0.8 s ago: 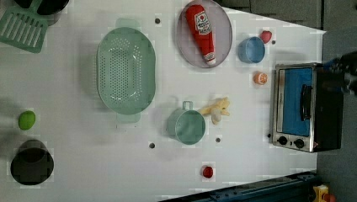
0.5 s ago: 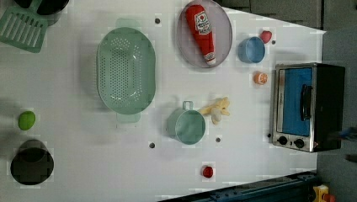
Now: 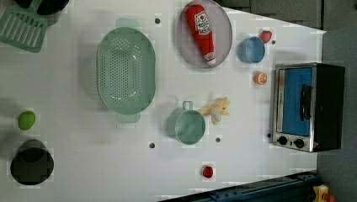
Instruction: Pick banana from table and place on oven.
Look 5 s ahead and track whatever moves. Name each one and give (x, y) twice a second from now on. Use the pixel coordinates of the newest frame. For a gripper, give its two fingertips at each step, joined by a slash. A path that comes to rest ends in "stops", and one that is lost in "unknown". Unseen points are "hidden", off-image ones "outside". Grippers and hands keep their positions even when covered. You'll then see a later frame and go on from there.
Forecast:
plush peeled banana: (216, 109) (216, 109) (216, 109) (216, 109) (216, 109) (216, 109) (218, 106) (257, 104) (297, 102) (338, 103) (344, 101)
black robot gripper: outside outside (248, 108)/(265, 125) (229, 99)/(245, 115) (215, 106)/(229, 121) (212, 106)/(221, 114) (217, 103)/(224, 109) (257, 99)/(265, 107) (299, 97)/(307, 105) (342, 97)/(350, 106) (347, 95)/(355, 103)

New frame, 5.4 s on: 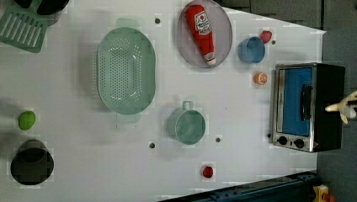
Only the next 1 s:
plush peeled banana: (345, 107) (340, 116) (338, 117)
black robot gripper: (348, 102)/(355, 109) (350, 110)/(355, 121) (349, 99)/(355, 123)

